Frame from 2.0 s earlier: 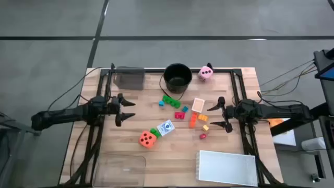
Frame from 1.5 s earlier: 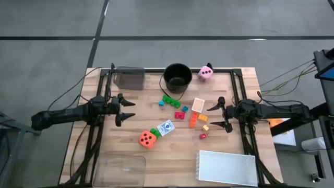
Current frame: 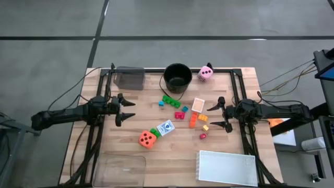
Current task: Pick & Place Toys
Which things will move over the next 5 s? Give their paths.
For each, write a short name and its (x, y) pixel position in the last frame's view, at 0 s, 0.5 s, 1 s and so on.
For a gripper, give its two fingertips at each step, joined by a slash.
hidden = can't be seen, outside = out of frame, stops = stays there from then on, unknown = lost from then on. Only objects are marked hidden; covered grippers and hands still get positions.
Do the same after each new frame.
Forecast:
robot's right gripper: (210, 123)/(207, 111) (210, 123)/(207, 111) (210, 122)/(207, 111) (209, 118)/(208, 106) (208, 111)/(208, 100) (205, 110)/(207, 100) (203, 107)/(206, 97) (199, 113)/(200, 103) (194, 123)/(193, 112) (191, 126)/(192, 116) (193, 126)/(193, 116)

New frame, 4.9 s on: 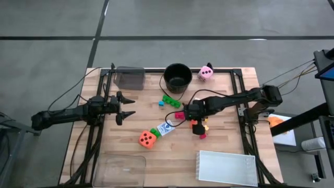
orange L-shaped block: (194, 120) (194, 120) (194, 120) hidden hidden (172, 131) (170, 132) (169, 132) (169, 132) (175, 147) (189, 149)
robot's right gripper: (193, 126)/(193, 116) (192, 128)/(193, 117) (192, 124)/(192, 120) (192, 126)/(192, 122) (188, 131)/(188, 127) (174, 137)/(173, 134) (171, 139)/(170, 135) (172, 138)/(170, 134) (172, 139)/(171, 135) (181, 152)/(178, 149) (204, 161)/(201, 159)

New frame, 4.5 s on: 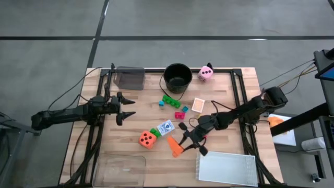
orange L-shaped block: (175, 147) (189, 149) (203, 151) (210, 151) (215, 158) (216, 161) (209, 164) (204, 167) stops
robot's right gripper: (181, 152)/(178, 149) (204, 161)/(201, 159) (212, 158)/(209, 155) (216, 157)/(215, 154) (219, 165)/(218, 162) (220, 172)/(219, 169) (220, 172)/(218, 162) (212, 161)/(211, 149) (204, 126)/(207, 116) (188, 119)/(189, 109) (181, 112)/(181, 103)

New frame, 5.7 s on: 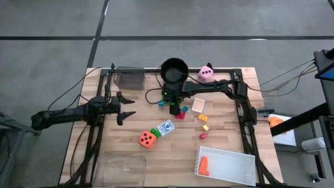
robot's right gripper: (171, 107)/(172, 99) (174, 107)/(175, 99) (172, 109)/(173, 101) (172, 108)/(174, 100) (171, 107)/(172, 99) (173, 106)/(175, 99) (176, 107)/(178, 99) (177, 107)/(179, 102) (179, 107)/(179, 106) (179, 108)/(179, 108) (176, 101)/(176, 101)

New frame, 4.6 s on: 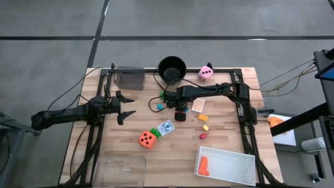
black bucket: (172, 71) (172, 71) (172, 71) (172, 71) (172, 71) (175, 72) (179, 76) stops
robot's right gripper: (179, 108)/(179, 108) (175, 97)/(175, 97) (170, 81)/(170, 81) (173, 72)/(173, 72) (174, 75)/(174, 75) (178, 82)/(178, 82) (178, 81)/(178, 81) (167, 91)/(167, 91) (138, 132)/(138, 132) (162, 132)/(162, 132) (181, 126)/(181, 121)

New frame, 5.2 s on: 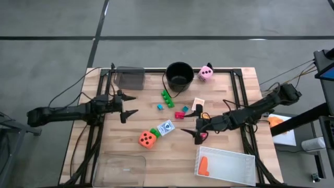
small light blue block: (160, 107) (160, 107) hidden hidden hidden hidden hidden hidden (181, 128) (191, 142) (203, 152)
robot's left gripper: (136, 98)/(139, 110) (152, 97)/(153, 110) (160, 98)/(159, 110) (160, 100)/(157, 112) (161, 100)/(158, 111) (160, 103)/(159, 109) (160, 106)/(160, 108) (162, 105)/(162, 108) (179, 120)/(178, 123) (194, 141)/(192, 145) (205, 151)/(203, 155)
robot's right gripper: (181, 129)/(182, 117) (182, 131)/(183, 118) (188, 142)/(187, 128) (191, 147)/(189, 132) (191, 147)/(189, 132) (191, 147)/(189, 132) (191, 147)/(189, 132) (200, 140)/(198, 125) (207, 134)/(206, 119) (207, 131)/(206, 116) (208, 124)/(210, 109)

